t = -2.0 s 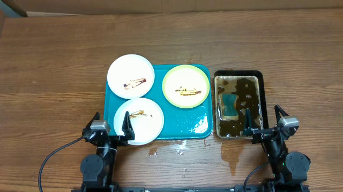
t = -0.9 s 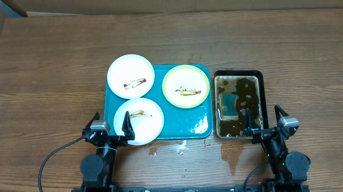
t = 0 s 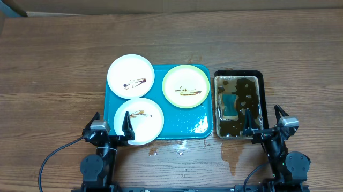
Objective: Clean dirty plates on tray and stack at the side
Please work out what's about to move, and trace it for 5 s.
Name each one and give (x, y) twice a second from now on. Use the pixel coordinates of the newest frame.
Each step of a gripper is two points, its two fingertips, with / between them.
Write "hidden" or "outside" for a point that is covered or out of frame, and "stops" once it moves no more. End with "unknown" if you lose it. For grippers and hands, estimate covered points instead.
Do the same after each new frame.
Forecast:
robot's left gripper: (100, 113)/(127, 112) (100, 113)/(127, 112) (100, 113)/(127, 112) (100, 113)/(127, 112) (100, 113)/(127, 112) (100, 113)/(127, 112) (100, 113)/(127, 112) (102, 116)/(129, 116) (99, 121)/(127, 118) (108, 125)/(135, 120) (116, 150)/(139, 136)
robot's right gripper: (246, 112)/(274, 106) (246, 112)/(274, 106) (246, 112)/(274, 106) (246, 112)/(274, 107) (246, 112)/(274, 106) (246, 112)/(274, 106) (246, 112)/(274, 106) (245, 113)/(271, 109) (248, 110)/(274, 108) (243, 104)/(269, 104) (241, 106)/(265, 107)

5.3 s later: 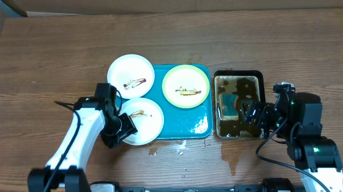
white plate: (139, 121) (141, 120) (144, 119) (145, 119) (147, 120) (149, 121) (151, 122) (151, 122) (151, 122) (153, 121) (154, 122)
green and yellow sponge: (229, 106) (229, 106) (229, 106) (229, 106) (229, 106) (229, 106) (229, 106) (229, 107) (228, 105) (190, 102) (160, 106)
robot's left gripper: (122, 144)/(135, 135) (127, 140)/(131, 138) (126, 138)/(131, 135) (127, 140)/(130, 138) (129, 137)/(129, 137) (130, 135)/(130, 135) (130, 135)/(130, 135) (130, 134)/(130, 134) (130, 134)/(130, 134) (131, 131)/(131, 131) (132, 131)/(132, 131)
robot's right gripper: (241, 106)/(264, 107) (241, 106)/(264, 107) (241, 106)/(264, 107) (241, 106)/(264, 107) (241, 107)/(261, 108) (229, 100)/(245, 100) (224, 108)/(235, 108) (226, 112)/(229, 112) (228, 109)/(229, 109) (202, 99)/(202, 99) (157, 111)/(157, 111)

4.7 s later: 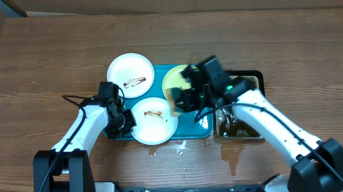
white plate: (153, 121) (155, 122) (156, 124) (158, 125) (159, 126) (157, 123) (152, 118) (139, 110) (139, 109) (139, 102) (137, 97)
green and yellow sponge: (175, 101) (150, 109) (152, 112) (161, 113) (170, 115) (180, 115) (200, 99) (243, 93) (246, 93) (247, 95) (247, 97)
robot's left gripper: (131, 131)/(132, 131) (133, 131)/(133, 131) (134, 131)/(134, 131) (135, 132)/(135, 132) (135, 132)/(135, 131) (134, 131)/(134, 131) (129, 126)/(129, 126) (115, 117)/(115, 117) (118, 108)/(118, 108) (120, 101)/(120, 101) (117, 99)/(117, 99)
robot's right gripper: (178, 106)/(178, 106) (150, 114)/(150, 114) (143, 119)/(143, 119) (152, 123)/(152, 123) (170, 122)/(170, 122) (180, 122)/(180, 122) (198, 105)/(198, 105) (243, 98)/(243, 98) (248, 98)/(248, 98) (249, 99)/(249, 99) (249, 101)/(249, 101)

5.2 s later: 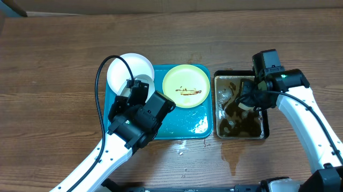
white plate: (136, 97) (130, 97) (124, 97) (90, 100) (70, 105) stops
robot's left gripper: (117, 98)/(117, 98) (116, 97)/(116, 97) (109, 101)/(109, 101) (64, 113)/(64, 112) (54, 125)/(54, 125) (52, 119)/(55, 115) (80, 92)/(88, 83) (94, 68)/(108, 64) (103, 73)/(113, 70) (107, 75)/(114, 73) (109, 77)/(112, 76)

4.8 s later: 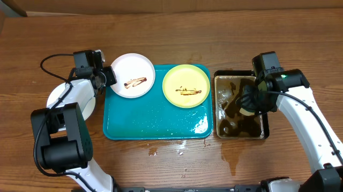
pale pink plate: (131, 76) (134, 81) (135, 90) (139, 102) (145, 113) stops
green and yellow sponge: (247, 101) (247, 102) (247, 103) (247, 102) (247, 101) (236, 94) (228, 103) (225, 107) (227, 106) (231, 101) (232, 101)
robot's left gripper: (109, 76)/(112, 75) (113, 83)/(113, 83) (115, 100)/(115, 100) (113, 115)/(113, 115) (122, 122)/(123, 122) stops
robot's right gripper: (250, 107)/(250, 107) (250, 107)/(250, 107) (250, 108)/(250, 108) (250, 109)/(250, 109) (250, 108)/(250, 108) (236, 96)/(236, 96) (236, 115)/(236, 115) (226, 114)/(226, 114) (228, 112)/(228, 112) (231, 104)/(231, 104) (232, 106)/(232, 106)

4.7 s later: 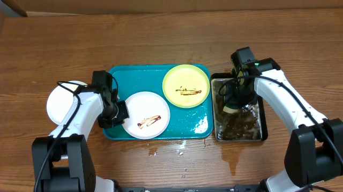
green and yellow sponge: (232, 100) (232, 102) (218, 105) (179, 112) (140, 118) (137, 123) (138, 125) (141, 123) (146, 119) (163, 107) (165, 108)
robot's right gripper: (232, 105)/(232, 105) (235, 109)/(235, 109) (228, 108)/(228, 108) (172, 111)/(172, 111) (139, 124)/(139, 124) (137, 127)/(137, 127) (139, 130)/(139, 130) (146, 131)/(146, 131) (151, 127)/(151, 127) (167, 112)/(167, 112) (169, 115)/(170, 115)

